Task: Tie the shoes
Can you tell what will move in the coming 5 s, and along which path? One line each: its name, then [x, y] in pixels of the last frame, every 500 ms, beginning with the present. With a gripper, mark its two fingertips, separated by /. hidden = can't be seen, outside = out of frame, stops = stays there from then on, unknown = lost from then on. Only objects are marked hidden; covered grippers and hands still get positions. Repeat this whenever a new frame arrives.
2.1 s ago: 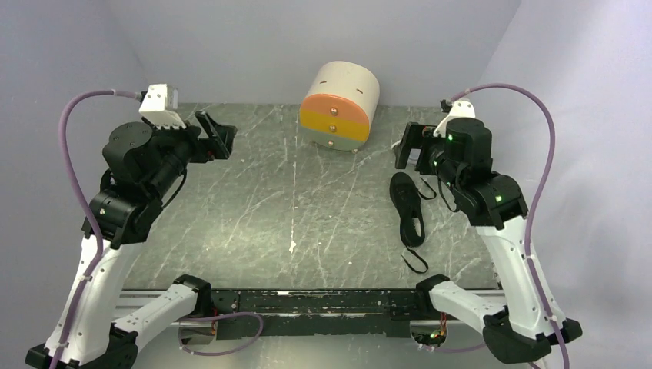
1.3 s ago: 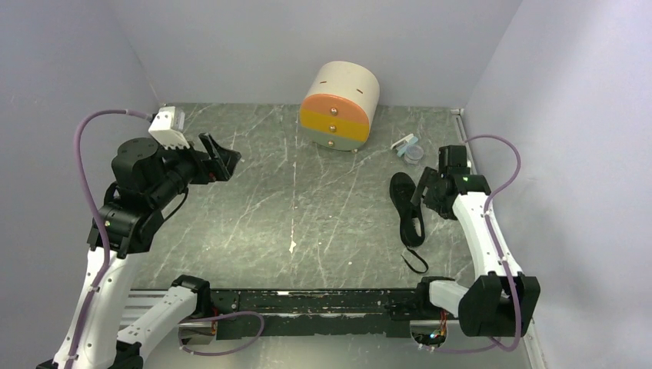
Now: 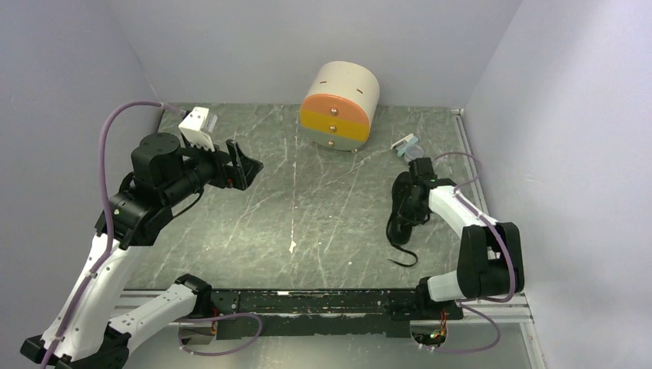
black lace-up shoe: [403, 208] [362, 220] [343, 218] [343, 213] stops
robot's left gripper: [233, 156]/[262, 163] [253, 168]/[278, 173] [272, 219]/[289, 222] [300, 235]/[310, 240] [313, 236]/[322, 241] [322, 222]/[331, 227] [326, 223]/[327, 224] [331, 207]/[331, 207] [329, 205]/[329, 205] [328, 202]/[328, 202] [334, 199]/[334, 199]
robot's right gripper: [400, 222]/[403, 223] [341, 230]/[342, 230] [333, 231]/[335, 230] [344, 224]/[347, 222] [348, 222]/[353, 220] [365, 207]/[379, 206] [369, 200]/[385, 207] [361, 195]/[373, 195] [357, 192]/[364, 190] stops

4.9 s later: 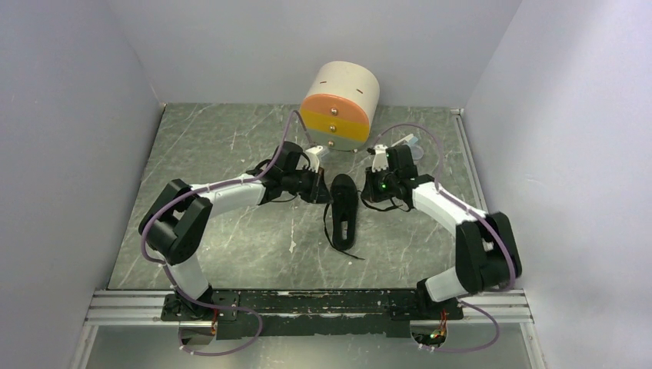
robot's left gripper: [333, 200]/[333, 200] [341, 202]/[341, 202] [342, 203]/[343, 204] [342, 202]/[346, 207] [340, 199]/[344, 206] [331, 208]/[333, 212] [335, 201]/[335, 201] [326, 192]/[331, 207] [336, 203]/[337, 211] [339, 201]/[339, 201] [345, 202]/[346, 206]
robot's right gripper: [361, 196]/[362, 196] [355, 195]/[355, 195] [354, 197]/[354, 197] [353, 199]/[353, 199] [355, 199]/[355, 199] [355, 202]/[355, 202] [353, 195]/[353, 195] [362, 194]/[362, 194] [362, 199]/[362, 199] [353, 204]/[354, 203] [348, 199]/[349, 199]

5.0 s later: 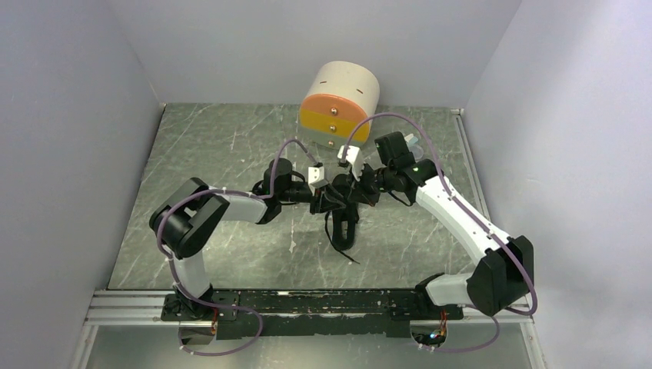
robot's left gripper: [346, 201]/[346, 207] [340, 195]/[341, 207] [332, 202]/[333, 210] [341, 204]/[341, 204] [347, 204]/[347, 209] [348, 207]/[348, 207] [346, 201]/[346, 201] [343, 198]/[343, 198] [347, 204]/[347, 204] [345, 204]/[345, 204] [341, 207]/[341, 207]
robot's right gripper: [348, 199]/[348, 199] [348, 198]/[348, 198] [345, 198]/[345, 198] [343, 197]/[343, 197] [342, 198]/[342, 198] [342, 199]/[342, 199] [360, 200]/[375, 199] [354, 208]/[364, 220] [356, 218]/[360, 229] [362, 218]/[363, 218] [364, 173]/[364, 174]

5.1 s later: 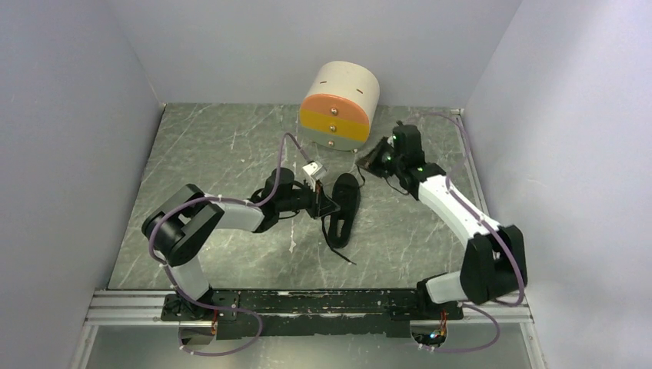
robot's right gripper: [357, 163]/[357, 163] [293, 167]/[299, 168] [342, 179]/[360, 180] [337, 253]/[353, 250] [336, 260]/[344, 257] [339, 232]/[339, 232] [372, 185]/[373, 185] [348, 181]/[348, 181] [342, 196]/[342, 196] [341, 202]/[341, 202] [341, 208]/[341, 208]

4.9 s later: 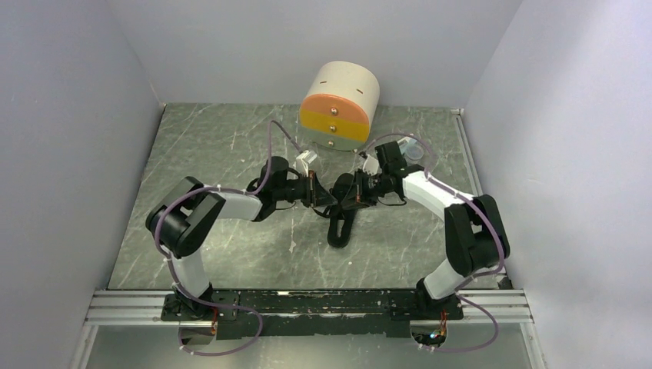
robot's left gripper: [337, 201]/[337, 201] [339, 204]/[339, 204] [341, 207]/[341, 207] [341, 208]/[341, 208] [341, 209]/[341, 209] [342, 209]/[342, 208] [342, 208]/[342, 208] [341, 210]/[341, 210] [337, 210]/[340, 210] [304, 195]/[319, 203] [317, 214]/[324, 226]
robot's right gripper: [341, 207]/[341, 207] [341, 210]/[341, 210] [342, 210]/[343, 210] [349, 204]/[358, 205] [335, 217]/[343, 219] [336, 216]/[344, 219] [338, 217]/[345, 219] [343, 216]/[343, 216] [350, 226]/[350, 226] [372, 227]/[372, 227] [369, 226]/[370, 226]

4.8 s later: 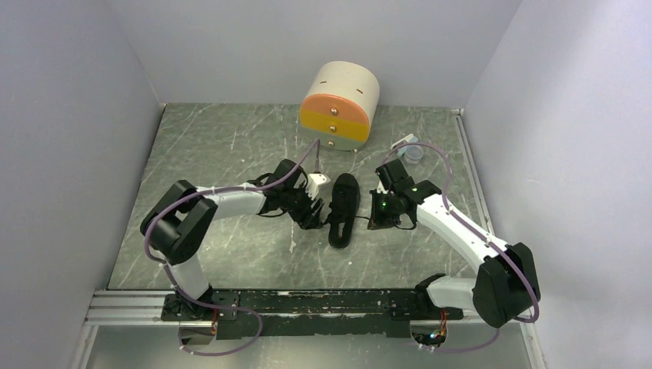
robot's left gripper: [312, 214]/[320, 226] [326, 217]/[329, 222] [296, 218]/[296, 219] [284, 203]/[284, 203] [283, 198]/[283, 198] [277, 203]/[277, 203] [279, 219]/[279, 219] [282, 220]/[285, 221] [280, 207]/[296, 215] [304, 210]/[311, 222] [321, 212]/[324, 217]
robot's right gripper: [370, 227]/[370, 227] [368, 224]/[369, 224] [385, 217]/[386, 217] [429, 211]/[429, 211] [450, 209]/[450, 209] [458, 217]/[458, 217] [462, 240]/[462, 241] [453, 239]/[453, 239] [437, 189]/[456, 203] [385, 203]/[406, 209] [379, 208]/[399, 218]

